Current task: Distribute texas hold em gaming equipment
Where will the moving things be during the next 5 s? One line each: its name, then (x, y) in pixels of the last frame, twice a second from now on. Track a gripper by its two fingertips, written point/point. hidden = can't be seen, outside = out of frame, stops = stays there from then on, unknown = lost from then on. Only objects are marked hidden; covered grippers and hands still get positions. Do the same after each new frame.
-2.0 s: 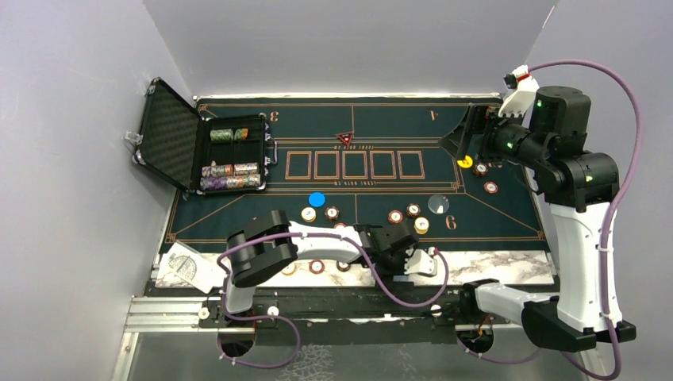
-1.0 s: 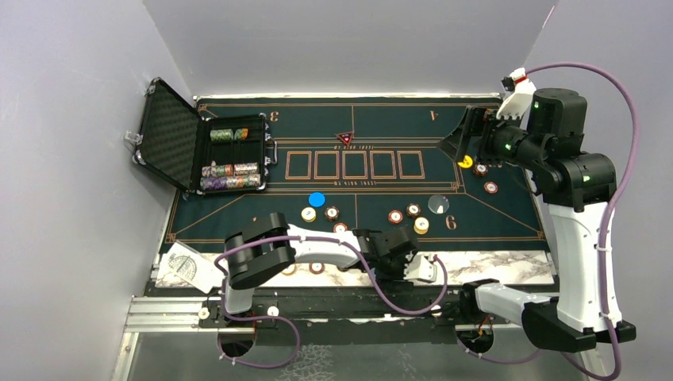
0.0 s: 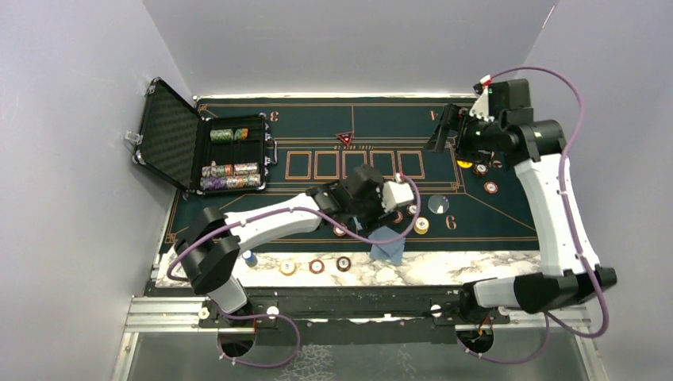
blue-backed card deck: (367, 220) (363, 219) (348, 226) (340, 233) (339, 234) (339, 234) (339, 234) (360, 238) (381, 247) (388, 249) (387, 249)
left gripper: (375, 229)/(365, 207) (370, 227)/(360, 206) (357, 236)/(346, 215) (348, 242)/(337, 221) (347, 243)/(335, 222) (347, 243)/(335, 222) (348, 243)/(336, 222) (368, 249)/(360, 226) (390, 256)/(385, 232) (396, 259)/(392, 234) (394, 261)/(391, 233)
right gripper: (426, 146)/(443, 154) (411, 175)/(427, 182) (398, 218)/(409, 216) (380, 214)/(395, 218) (373, 216)/(391, 221) (373, 225)/(390, 227) (375, 222)/(393, 223) (422, 202)/(436, 210) (429, 209)/(443, 216) (427, 212)/(442, 219) (421, 218)/(437, 226)

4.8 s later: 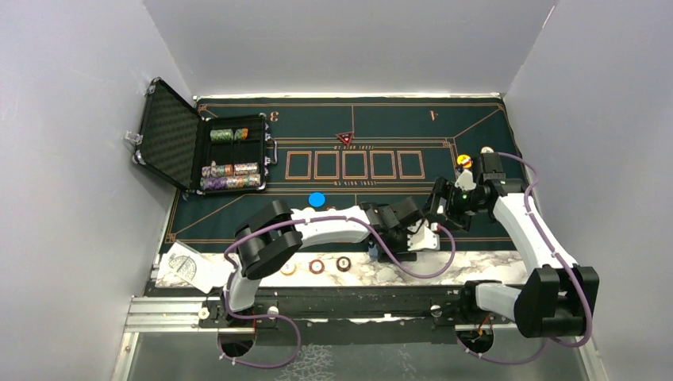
left gripper: (394, 261)/(391, 235) (394, 261)/(391, 232) (372, 243)/(357, 229) (373, 246)/(358, 234) (373, 248)/(360, 238) (374, 251)/(362, 241) (379, 248)/(366, 237) (379, 245)/(367, 225) (384, 254)/(377, 229) (390, 264)/(388, 236) (392, 263)/(389, 236)
right gripper: (423, 215)/(439, 223) (417, 222)/(434, 230) (402, 239)/(419, 241) (398, 240)/(415, 243) (394, 241)/(412, 246) (390, 243)/(408, 248) (396, 228)/(413, 234) (439, 162)/(456, 174) (450, 152)/(467, 163) (449, 158)/(467, 167) (445, 163)/(463, 172)

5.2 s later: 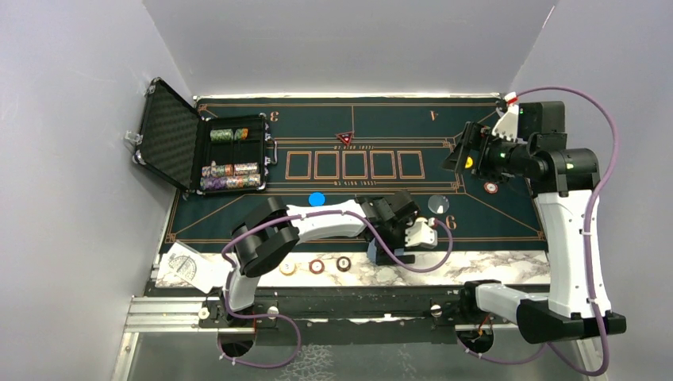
left gripper: (392, 263)/(389, 236) (388, 243)/(382, 232) (393, 254)/(385, 241) (392, 258)/(383, 244) (390, 262)/(383, 244) (389, 263)/(383, 242) (390, 259)/(384, 238) (391, 255)/(385, 235) (388, 260)/(383, 237) (389, 263)/(384, 237) (391, 267)/(387, 237)

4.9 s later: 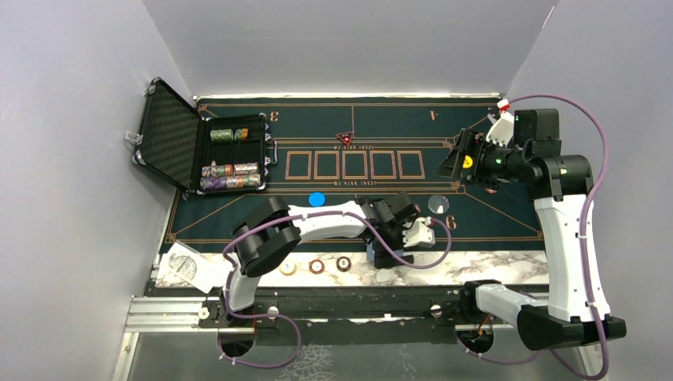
blue-backed card deck: (385, 251) (386, 253) (386, 253) (384, 252) (381, 250) (377, 244) (368, 235) (360, 229) stops
loose blue-backed playing cards: (385, 251) (386, 253) (386, 253) (384, 252) (381, 250) (377, 244) (368, 235) (360, 229) stops
left gripper: (391, 266)/(387, 237) (392, 269)/(389, 240) (392, 266)/(389, 241) (391, 265)/(387, 240) (389, 263)/(385, 238) (386, 257)/(381, 233) (377, 245)/(370, 222) (370, 240)/(361, 217) stops
right gripper: (436, 172)/(454, 181) (436, 172)/(454, 181) (436, 172)/(454, 181) (435, 172)/(453, 181) (432, 173)/(450, 182) (424, 180)/(441, 186) (410, 187)/(425, 193) (397, 196)/(409, 202) (387, 208)/(397, 214) (386, 208)/(396, 216) (380, 212)/(389, 220)

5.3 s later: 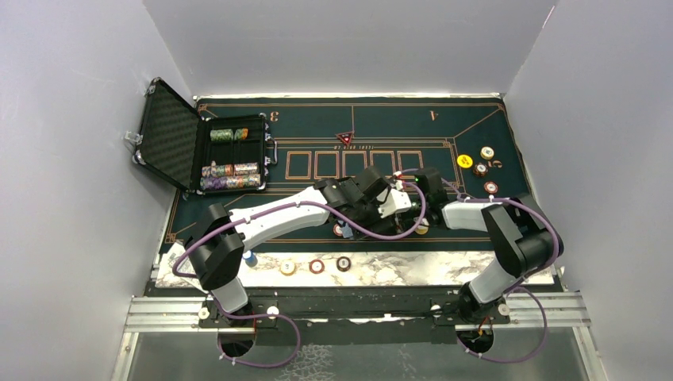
blue-backed card deck: (359, 224) (359, 224) (357, 225) (361, 221) (363, 215) (353, 213) (347, 213) (346, 213) (344, 214) stops
left gripper: (368, 235)/(359, 212) (368, 234)/(359, 211) (369, 236)/(357, 208) (362, 234)/(351, 208) (356, 232)/(345, 207) (357, 230)/(345, 205) (357, 230)/(345, 205) (356, 229)/(344, 205) (354, 226)/(342, 204) stops
right gripper: (376, 214)/(384, 222) (374, 214)/(382, 221) (374, 215)/(380, 222) (376, 214)/(380, 221) (376, 212)/(380, 220) (374, 206)/(378, 214) (370, 203)/(375, 212) (367, 203)/(372, 212) (364, 203)/(369, 212) (362, 204)/(366, 213) (359, 205)/(363, 214)

